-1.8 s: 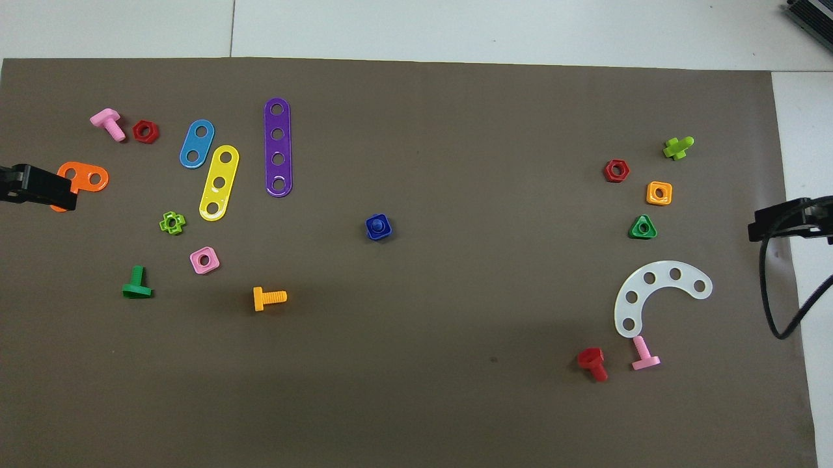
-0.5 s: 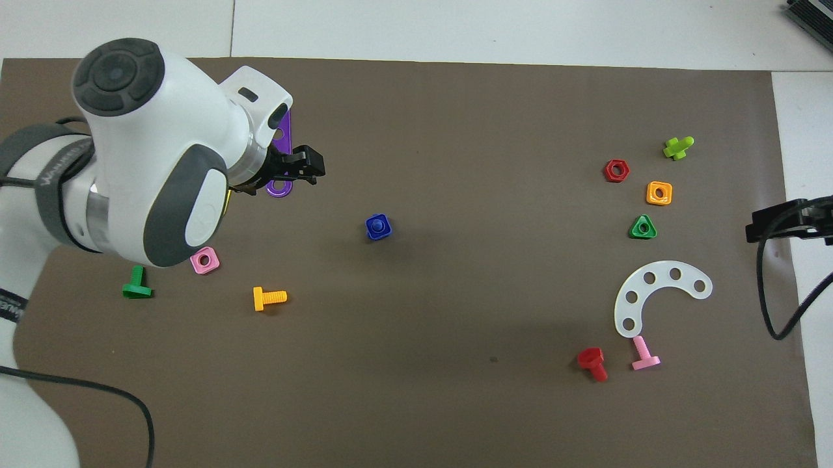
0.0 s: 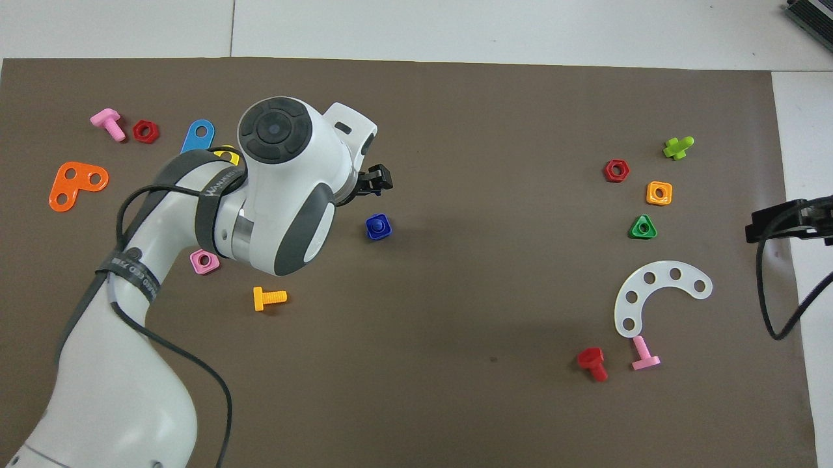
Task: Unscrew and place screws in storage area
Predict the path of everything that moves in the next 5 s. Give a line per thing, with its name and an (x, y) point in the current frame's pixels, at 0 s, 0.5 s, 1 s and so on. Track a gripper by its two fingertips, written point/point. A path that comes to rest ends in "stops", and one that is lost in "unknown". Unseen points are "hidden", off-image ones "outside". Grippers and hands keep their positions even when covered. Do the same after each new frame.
blue square nut: (377, 226) (377, 226) (378, 226) (380, 227) (379, 226) (375, 212) (308, 204) (259, 204) (265, 227) stops
robot's left gripper: (376, 188)/(329, 200) (391, 208)/(353, 216) (394, 217)/(363, 223) (389, 218)/(368, 223) (388, 219)/(367, 224) (383, 204)/(360, 211) (303, 178)/(280, 186) (268, 197)/(245, 199) (274, 220)/(249, 221) (267, 197)/(219, 199) (160, 193)/(110, 194)
robot's right gripper: (826, 236)/(753, 234) (825, 236)/(752, 234) (826, 237)/(752, 235) (825, 238)/(752, 236) (825, 238)/(752, 236) (825, 239)/(752, 237) (810, 236)/(737, 235) (651, 211)/(582, 211) (455, 199)/(402, 192) (401, 216)/(358, 214) (396, 222)/(366, 221)

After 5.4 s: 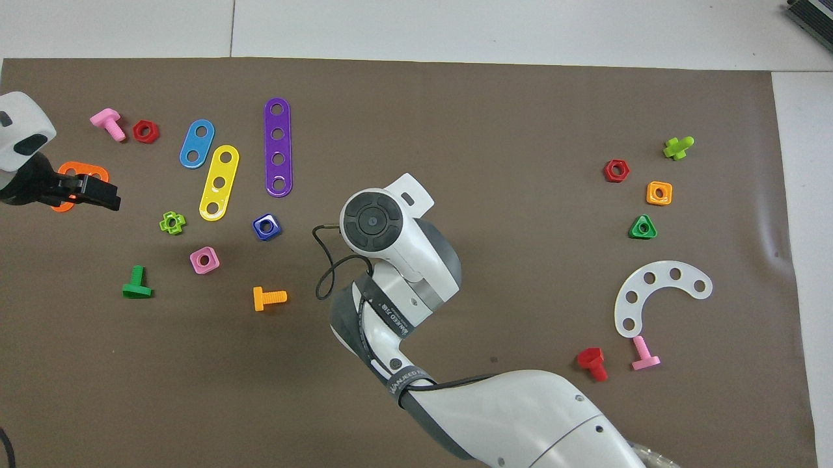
blue triangle-head screw: hidden hidden hidden hidden (587, 185) (597, 216) (598, 222) stops
robot's left gripper: (111, 202)/(54, 199) (54, 208)/outside (41, 211)/outside (32, 207)/outside (27, 190)/outside (39, 186)/outside (45, 189)/outside (61, 187)/outside (81, 201)/(8, 199) (89, 214)/(18, 212) (104, 230)/(35, 227)
robot's right gripper: (397, 229)/(371, 228) (394, 225)/(369, 224) (387, 223)/(378, 223) (470, 164)/(460, 164) (599, 184)/(589, 184) (603, 215)/(594, 215) (615, 219)/(591, 219) (701, 200)/(645, 197) (789, 253)/(725, 252) outside/(785, 257) outside/(777, 246)

